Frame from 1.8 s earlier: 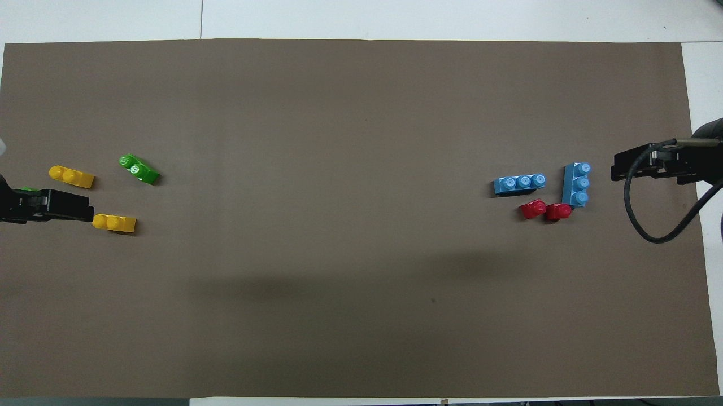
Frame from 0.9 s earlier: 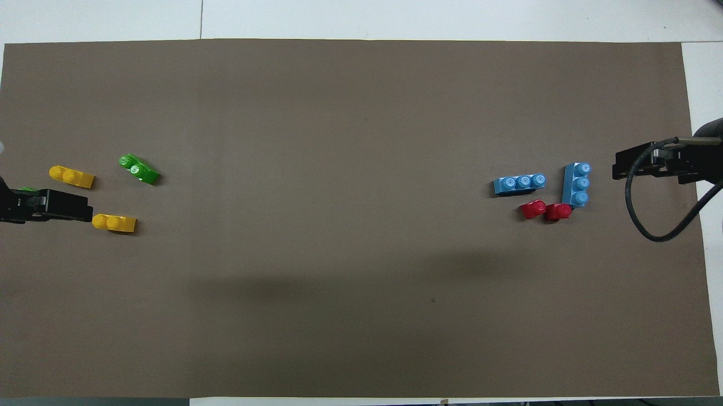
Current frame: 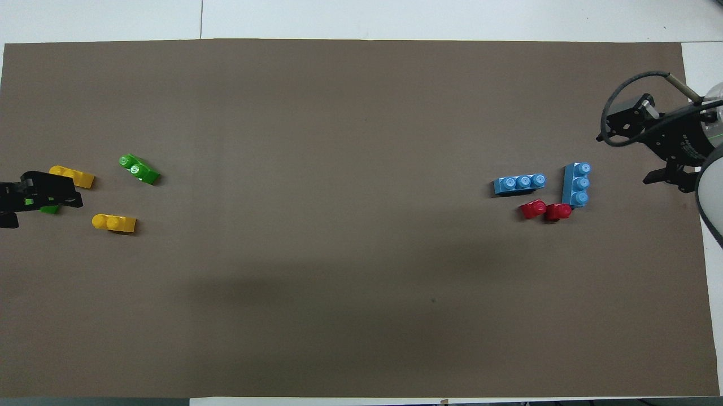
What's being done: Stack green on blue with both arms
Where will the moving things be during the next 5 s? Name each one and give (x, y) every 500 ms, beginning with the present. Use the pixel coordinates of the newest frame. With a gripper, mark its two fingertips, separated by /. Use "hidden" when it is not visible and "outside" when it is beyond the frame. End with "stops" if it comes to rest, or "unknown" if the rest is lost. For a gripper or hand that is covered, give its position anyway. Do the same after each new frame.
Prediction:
robot's left gripper: (74, 197)/(15, 219) (80, 179)/(35, 218) (95, 166)/(58, 206) (107, 153)/(78, 191) (118, 144)/(92, 179) (132, 144)/(107, 177) (136, 142)/(114, 175) (138, 142)/(116, 175) (140, 142)/(118, 175) (138, 150)/(124, 171) (137, 154)/(129, 166)
robot's right gripper: (642, 174)/(601, 133) (593, 161)/(579, 110) (567, 160)/(557, 113) (561, 181)/(549, 139) (551, 182)/(540, 141) (546, 193)/(534, 154) (547, 197)/(536, 158) (546, 199)/(536, 161) (542, 198)/(535, 162) (537, 194)/(531, 167) (534, 187)/(531, 172)

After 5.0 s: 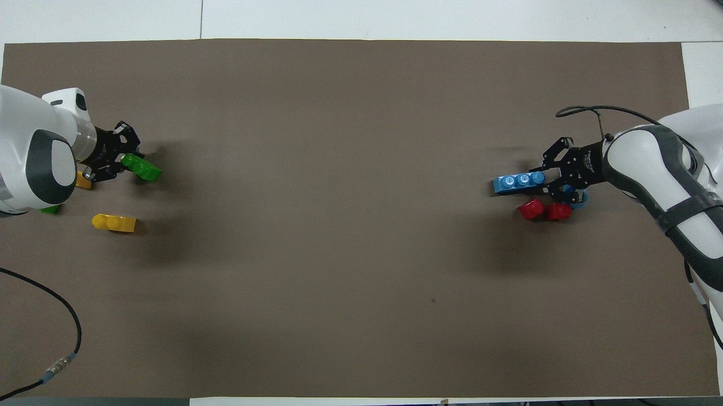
green toy brick: (140, 167) (133, 163) (130, 164) (155, 171) (207, 178) (263, 197) (303, 216) (314, 221) (317, 222) (320, 218) (325, 221)
blue toy brick: (519, 183) (515, 169) (496, 160) (436, 166) (369, 185) (345, 205) (336, 217) stops
robot's left gripper: (137, 154)/(129, 166) (130, 148)/(122, 160) (127, 151)/(117, 165) (149, 159)/(142, 176) (199, 167)/(197, 186) (265, 190)/(265, 207) (290, 203)/(289, 221) (300, 211)/(299, 228) (305, 208)/(304, 224) (308, 206)/(307, 221) (313, 212)/(312, 227)
robot's right gripper: (534, 187)/(531, 172) (534, 179)/(532, 164) (503, 163)/(501, 147) (435, 178)/(433, 161) (383, 194)/(384, 178) (356, 216)/(357, 200) (353, 224)/(354, 209) stops

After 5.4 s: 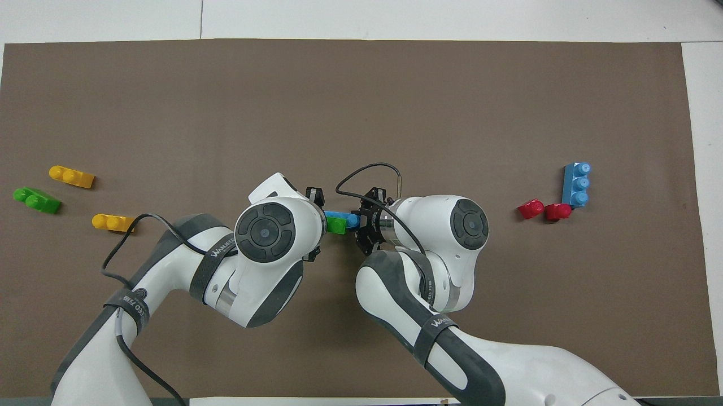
robot's left gripper: (319, 213)/(317, 228) (316, 210)/(314, 225) (318, 208)/(316, 222) (317, 204)/(314, 226) (301, 188)/(294, 229) (264, 172)/(255, 217) (222, 155)/(208, 201) (175, 145)/(154, 192) (139, 149)/(103, 190) (114, 163)/(62, 188) (101, 180)/(43, 189)
robot's right gripper: (353, 228)/(355, 213) (353, 228)/(355, 213) (353, 228)/(355, 213) (353, 228)/(355, 213) (354, 235)/(357, 208) (354, 236)/(358, 204) (358, 232)/(361, 199) (379, 226)/(377, 190) (432, 214)/(413, 175) (552, 195)/(513, 170) (624, 197)/(573, 182)

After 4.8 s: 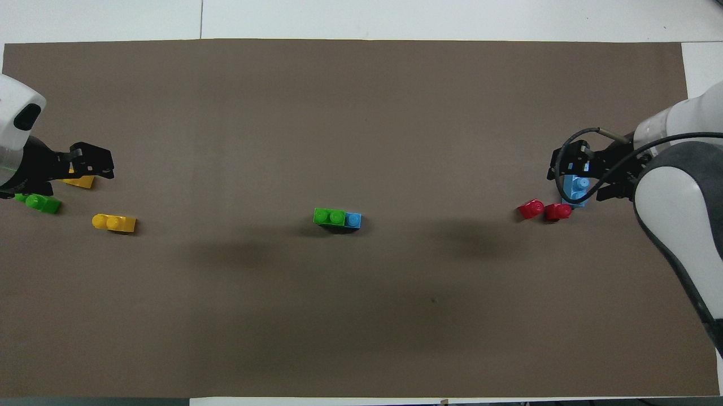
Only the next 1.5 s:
robot's right gripper: (608, 195)/(560, 177) (652, 200)/(597, 191) (676, 201)/(615, 200) (678, 204)/(618, 204)

